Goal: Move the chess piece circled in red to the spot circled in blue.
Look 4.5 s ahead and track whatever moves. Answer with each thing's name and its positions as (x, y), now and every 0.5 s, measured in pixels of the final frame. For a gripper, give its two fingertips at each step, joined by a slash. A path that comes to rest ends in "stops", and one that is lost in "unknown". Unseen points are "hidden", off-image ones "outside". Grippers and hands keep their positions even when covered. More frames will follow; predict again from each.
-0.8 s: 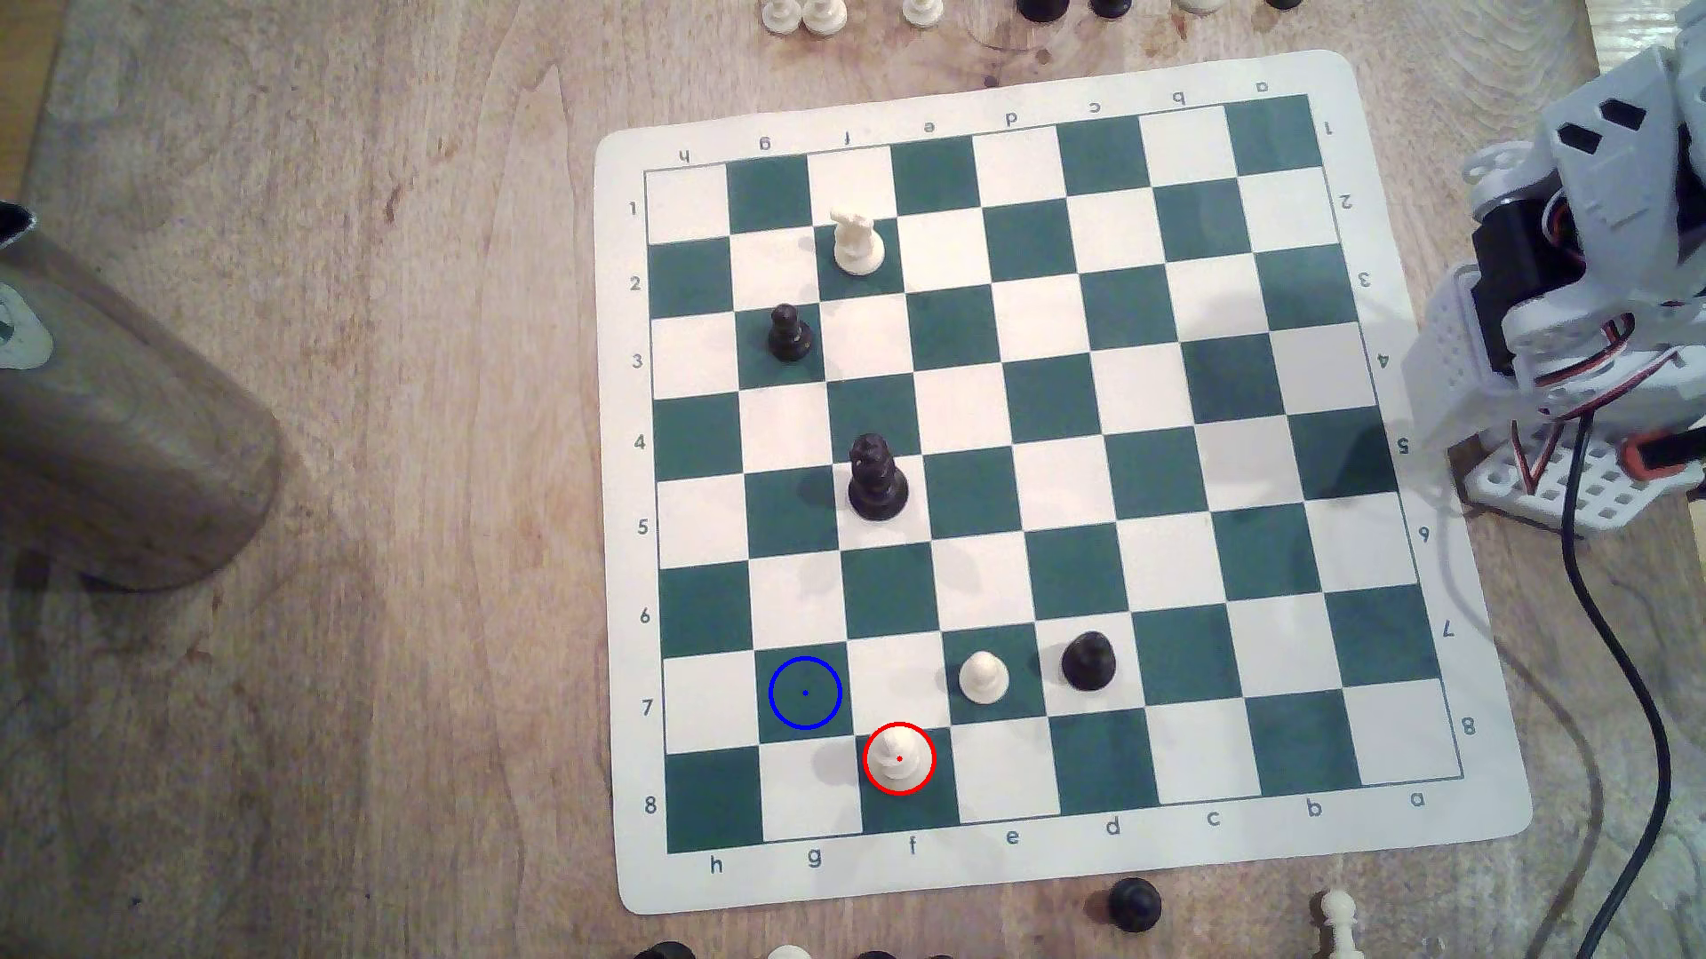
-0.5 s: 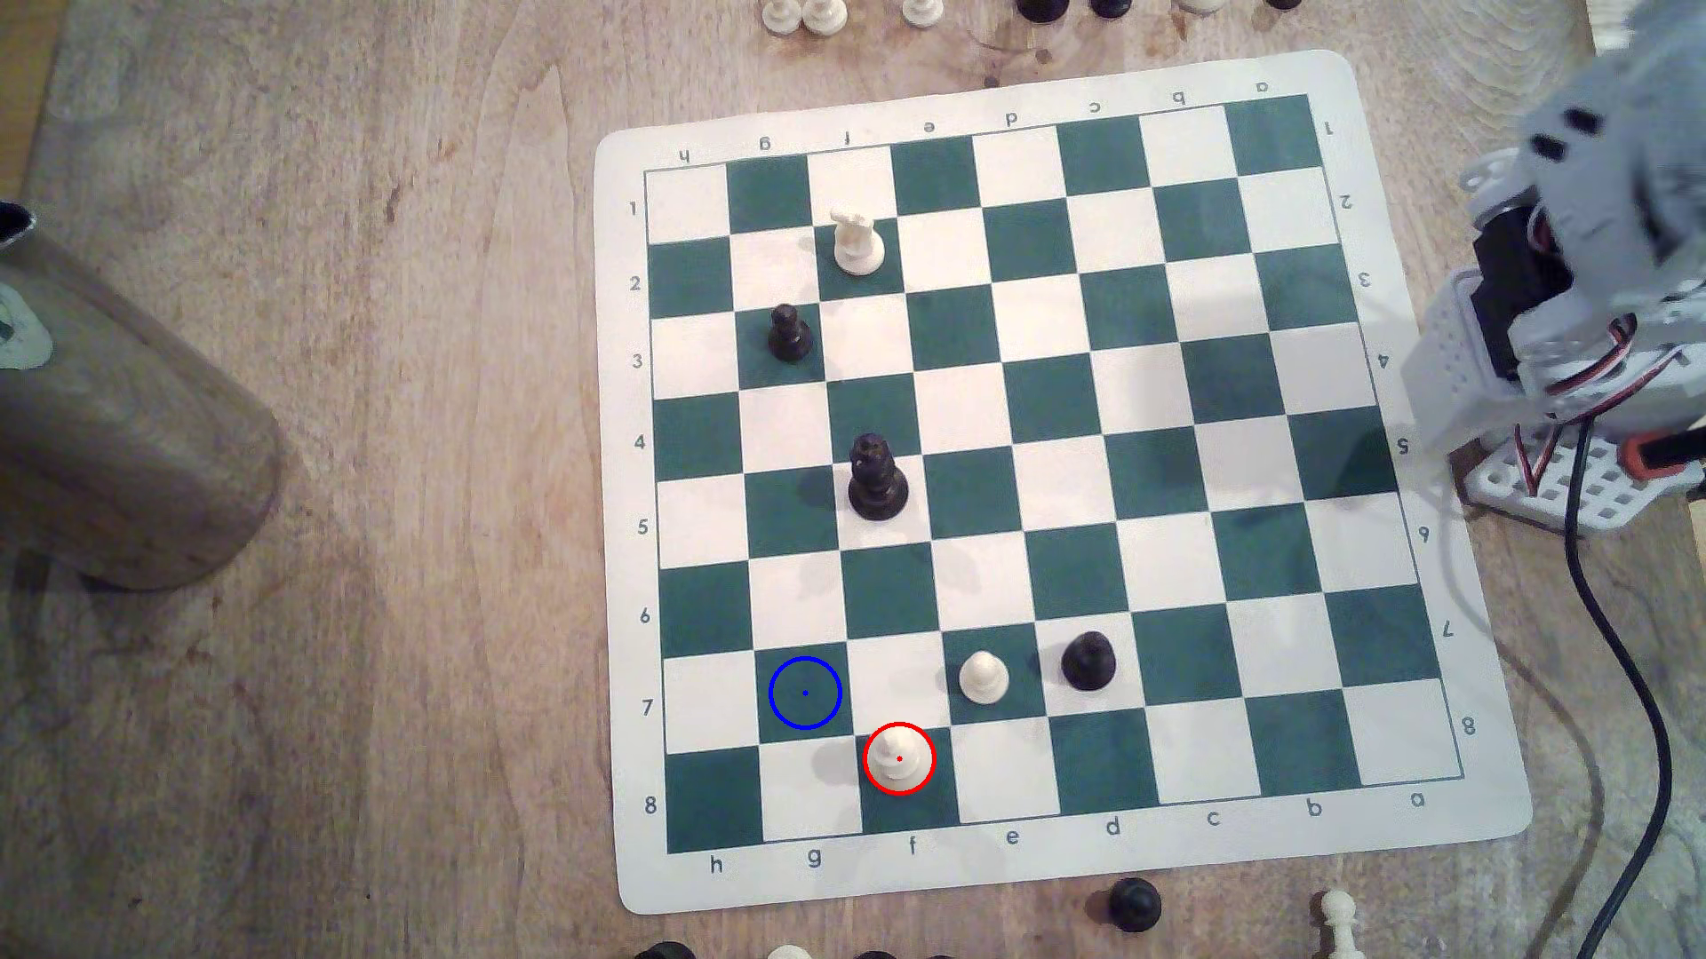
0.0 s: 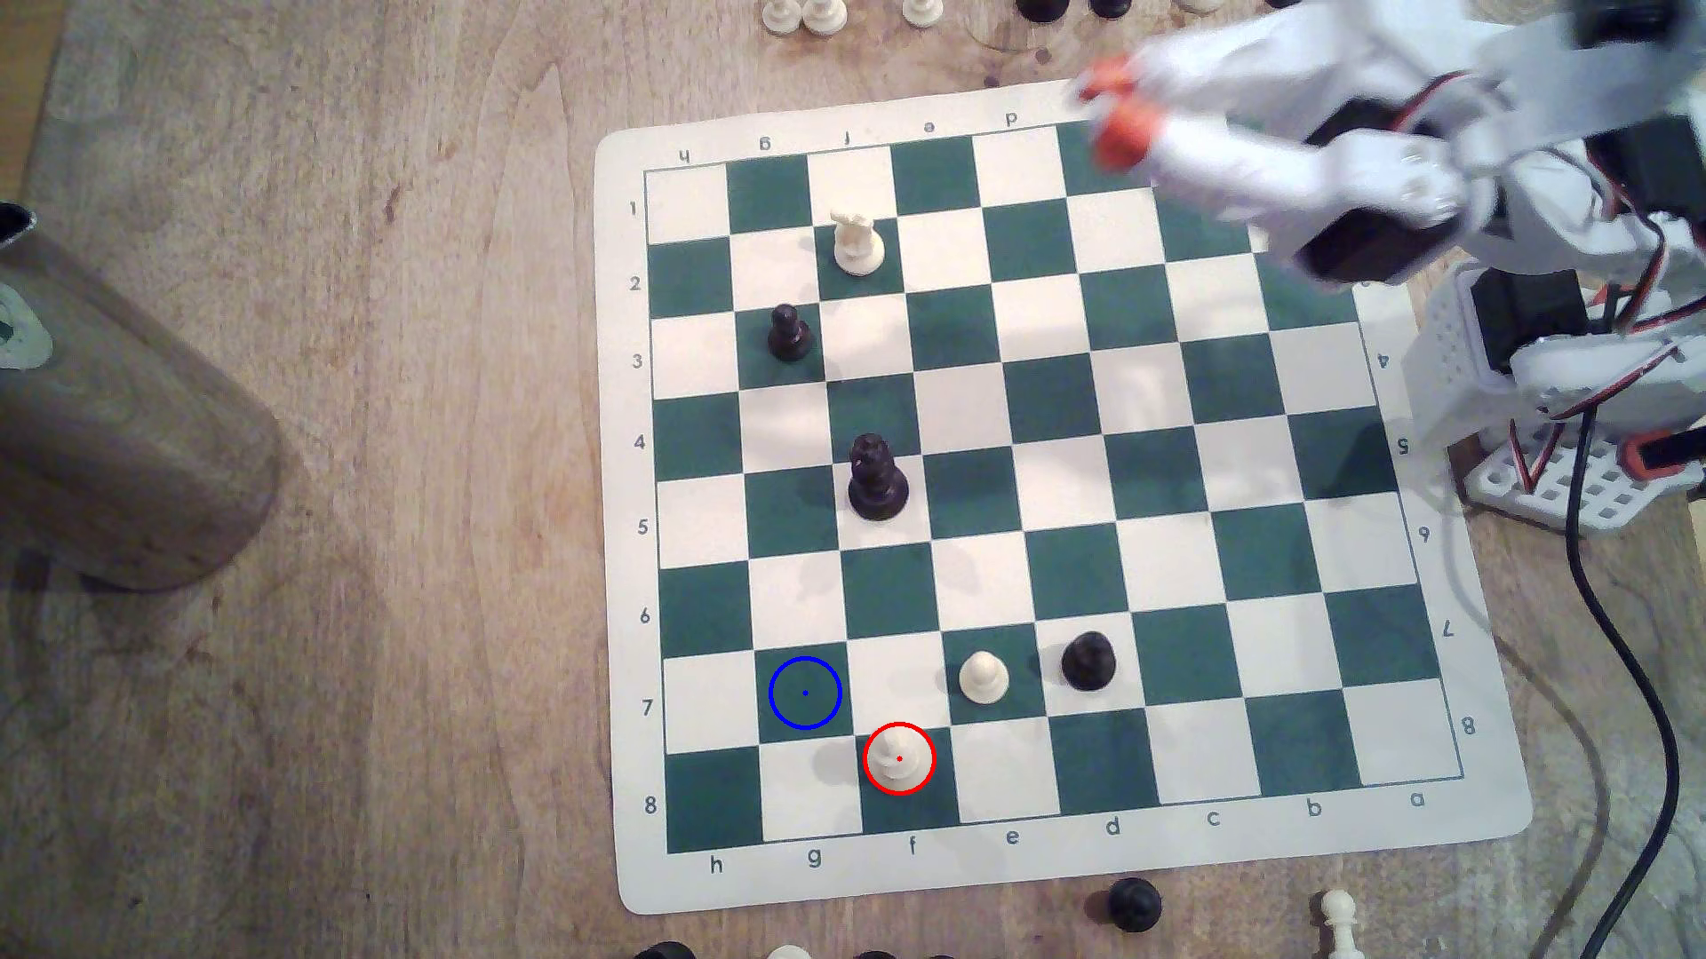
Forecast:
white chess piece: (898, 759) (898, 759) (898, 759) (898, 759) (898, 759) (883, 754) (865, 748) (846, 742) (815, 715) (780, 683)
gripper: (1033, 129)/(1033, 130) (975, 418)/(989, 455) (916, 627)/(948, 681) (901, 669)/(930, 721) (886, 723)/(912, 769) (871, 753)/(895, 794) (858, 761)/(870, 782) (827, 751)/(838, 773) (749, 686)/(757, 708) (737, 671)/(744, 692)

